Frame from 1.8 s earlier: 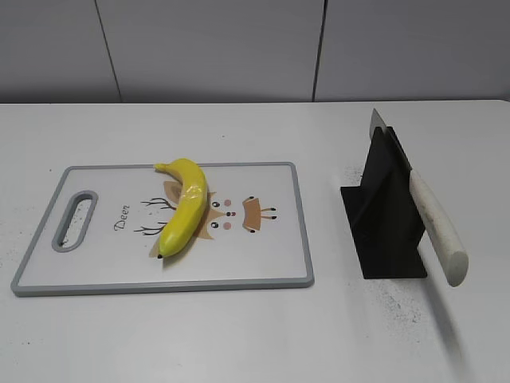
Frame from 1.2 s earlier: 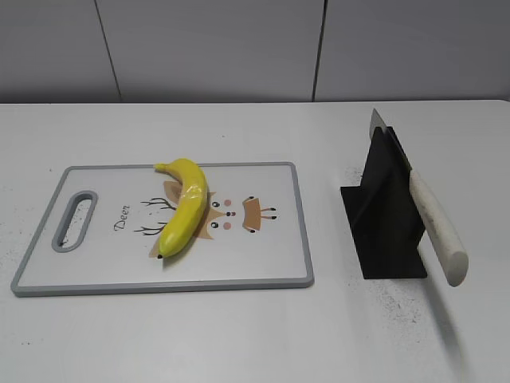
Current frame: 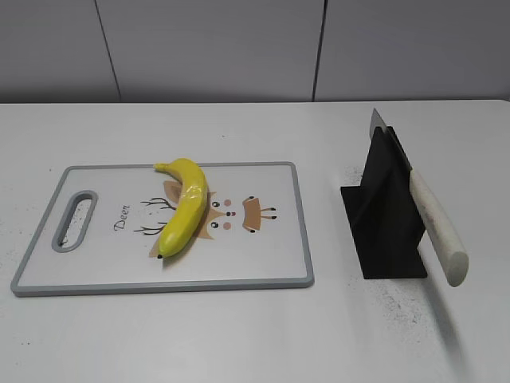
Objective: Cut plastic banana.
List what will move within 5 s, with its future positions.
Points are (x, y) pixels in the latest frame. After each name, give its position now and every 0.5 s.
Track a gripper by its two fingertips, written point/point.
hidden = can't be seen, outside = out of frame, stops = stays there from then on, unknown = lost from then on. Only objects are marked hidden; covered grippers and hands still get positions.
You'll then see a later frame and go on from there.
white-handled knife: (418, 191) (418, 191) (418, 191) (418, 191) (418, 191) (418, 191) (418, 191) (419, 191) (428, 181) (436, 129) (423, 76)
robot's right gripper: outside outside outside outside (438, 214)/(496, 210) (403, 242)/(454, 238) (414, 242)/(430, 241) (416, 243)/(432, 242) (426, 225)/(442, 225) (434, 167)/(451, 167) (443, 97)/(460, 93)

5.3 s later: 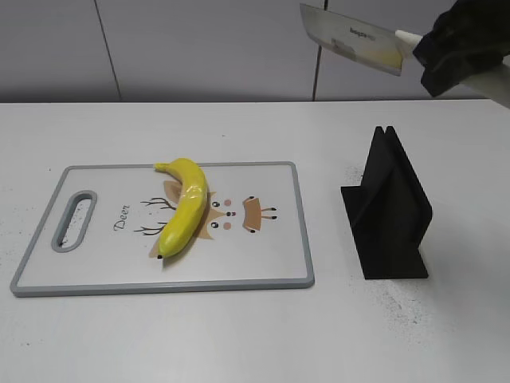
white-handled knife: (410, 54) (326, 84) (260, 112) (234, 123) (215, 134) (215, 137) (217, 175) (216, 149) (224, 137) (236, 138) (267, 56)
robot's left gripper: outside outside (6, 57)/(31, 110) (122, 105)/(123, 149) (138, 137)/(139, 152) (140, 148)/(140, 148) (151, 197)/(151, 197) (142, 165)/(142, 165) (130, 135)/(131, 140) (131, 94)/(146, 139) (42, 33)/(86, 55)
robot's right gripper: (431, 84)/(444, 77) (372, 101)/(375, 90) (320, 113)/(319, 103) (282, 129)/(281, 119) (274, 139)/(272, 130) (272, 138)/(270, 129) (273, 195)/(272, 187) (275, 164)/(274, 155) (282, 139)/(280, 130) (289, 144)/(288, 135) (296, 76)/(302, 69)

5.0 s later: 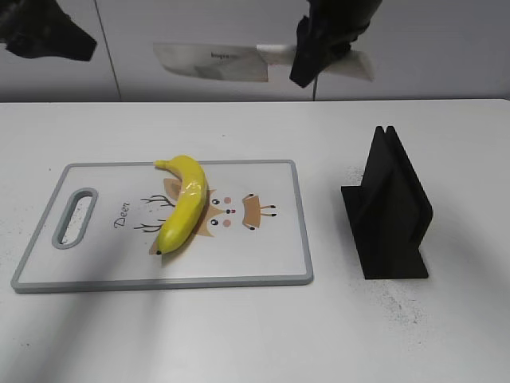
white-handled knife: (263, 61) (318, 17) (386, 42) (412, 87) (439, 131) (450, 139) (443, 139) (428, 157) (421, 171) (419, 183) (418, 191)
robot's left gripper: (52, 32)/(95, 57) outside outside outside outside stops
robot's right gripper: (297, 83)/(302, 76) (334, 19)/(346, 15) (389, 67)/(404, 65) (442, 131)/(460, 130) (457, 169)/(475, 170) (451, 167)/(468, 168) (443, 169)/(460, 170) (425, 180)/(441, 181) (414, 201)/(429, 202) (391, 198)/(443, 203) (417, 88)/(477, 81)

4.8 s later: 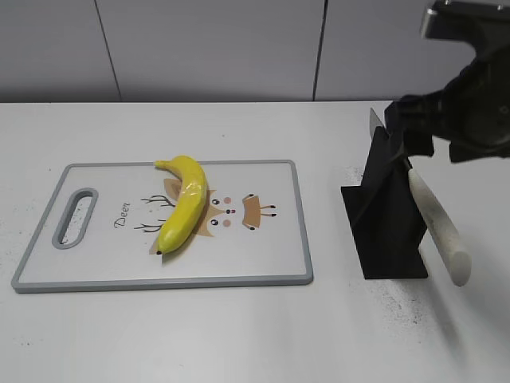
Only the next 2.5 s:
robot's right gripper: (392, 152)/(449, 154) (492, 95)/outside outside outside stops

